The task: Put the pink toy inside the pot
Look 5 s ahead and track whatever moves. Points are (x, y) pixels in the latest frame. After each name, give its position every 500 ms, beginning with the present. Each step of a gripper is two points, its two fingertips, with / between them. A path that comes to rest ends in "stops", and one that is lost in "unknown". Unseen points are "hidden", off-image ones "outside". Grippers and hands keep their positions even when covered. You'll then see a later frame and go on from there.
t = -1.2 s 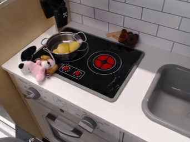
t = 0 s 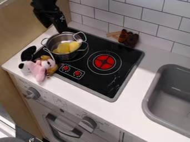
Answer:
pink plush dog: (42, 67) (42, 67) (42, 67) (42, 67) (42, 67) (41, 64) (40, 61) (46, 52) (55, 39) (59, 33) (59, 37)
black robot gripper: (61, 33)/(47, 27) (57, 46)/(44, 39) (54, 56)/(41, 48) (51, 62)/(38, 54) (48, 68)/(35, 59) (47, 63)/(37, 57) (46, 58)/(40, 54) (52, 48)/(48, 45) (62, 34)/(58, 32) (65, 31)/(61, 28) (65, 31)/(58, 29)

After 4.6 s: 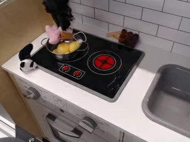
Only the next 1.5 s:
pink plush dog: (59, 33) (59, 37) stops
black robot gripper: (65, 31)/(61, 28) (64, 32)/(57, 29) (60, 34)/(48, 29) (49, 29)/(35, 23)

